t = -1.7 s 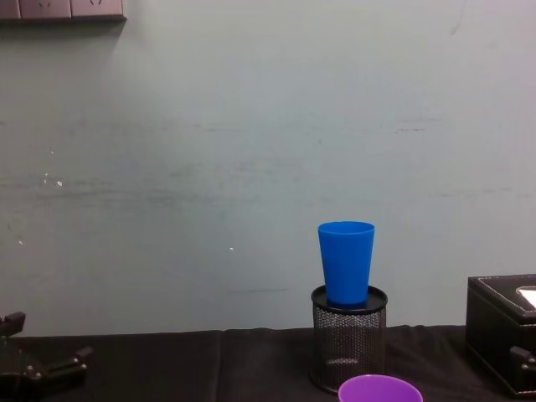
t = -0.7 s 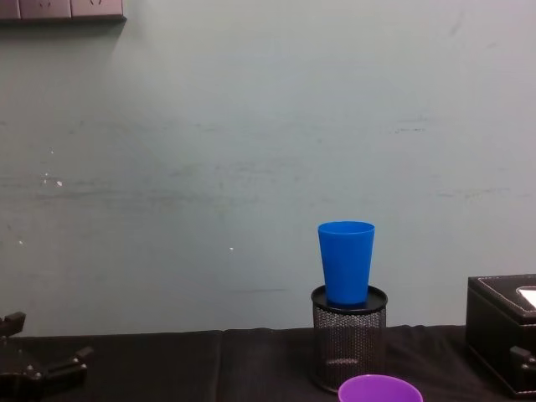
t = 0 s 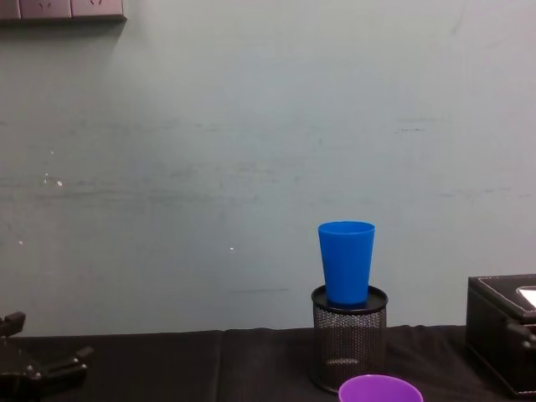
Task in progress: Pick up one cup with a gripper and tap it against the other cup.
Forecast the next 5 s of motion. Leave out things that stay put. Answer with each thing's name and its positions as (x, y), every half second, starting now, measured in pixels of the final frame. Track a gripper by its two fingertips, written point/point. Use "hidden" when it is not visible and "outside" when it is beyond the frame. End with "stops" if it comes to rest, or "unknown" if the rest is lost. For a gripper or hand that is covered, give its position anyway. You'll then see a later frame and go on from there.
purple plastic cup: (380, 397) (380, 397) (380, 397) (380, 397) (380, 397) (380, 397) (380, 397) (381, 397) (382, 395) (384, 385) (394, 344)
right gripper: (511, 331)/(534, 305) (477, 366)/(511, 350) (444, 400)/(487, 396) (396, 400)/(443, 396) (372, 400)/(420, 389) (352, 400)/(401, 382) (341, 400)/(390, 377) (341, 400)/(384, 374) (343, 400)/(381, 374) (346, 388)/(382, 357) (355, 319)/(391, 290)

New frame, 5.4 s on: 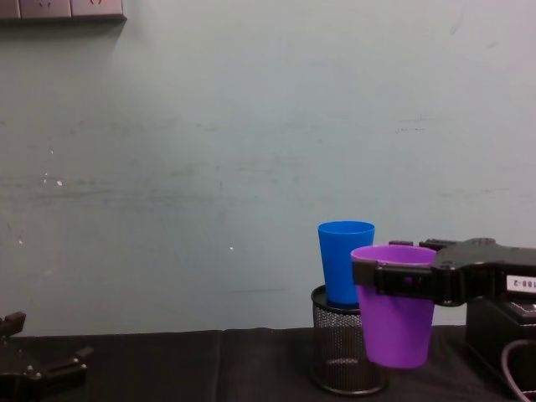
purple plastic cup: (395, 305) (394, 298) (394, 298) (394, 298) (394, 298) (379, 307) (360, 299) (347, 291) (345, 284) (345, 277) (344, 275)
right gripper: (357, 272)/(393, 250) (355, 266)/(392, 243) (355, 266)/(392, 243) (355, 266)/(392, 243) (355, 266)/(392, 243) (342, 275)/(379, 253) (324, 269)/(362, 251) (313, 264)/(352, 248) (312, 257)/(351, 243) (312, 250)/(351, 237) (312, 248)/(351, 235)

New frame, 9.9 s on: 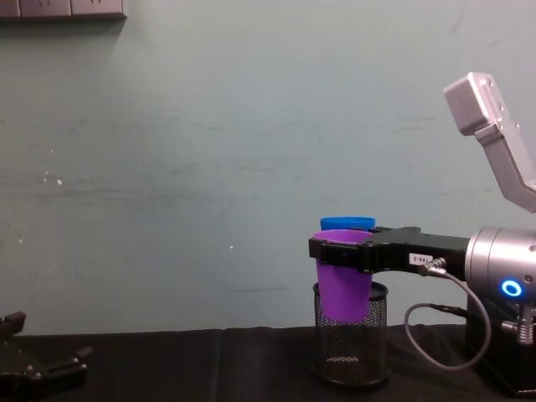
purple plastic cup: (343, 275) (343, 275) (342, 286) (341, 303) (343, 315) (347, 331) (353, 348) (362, 373) (369, 384) (369, 388) (368, 391)
right gripper: (312, 248)/(351, 235) (312, 248)/(351, 235) (309, 260)/(348, 245) (306, 275)/(345, 258) (308, 285)/(348, 266) (309, 300)/(350, 277) (313, 319)/(353, 291) (322, 348)/(361, 315) (330, 374)/(369, 338) (329, 384)/(368, 349) (329, 394)/(368, 360)

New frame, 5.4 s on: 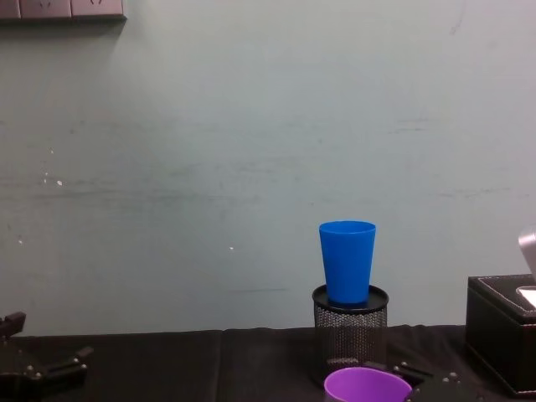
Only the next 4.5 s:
right gripper: (328, 400)/(367, 369) (328, 400)/(367, 373) (324, 400)/(371, 371) (320, 400)/(373, 363) (327, 369)/(379, 329) (362, 329)/(418, 300) (421, 353)/(483, 327) (417, 356)/(478, 329) stops

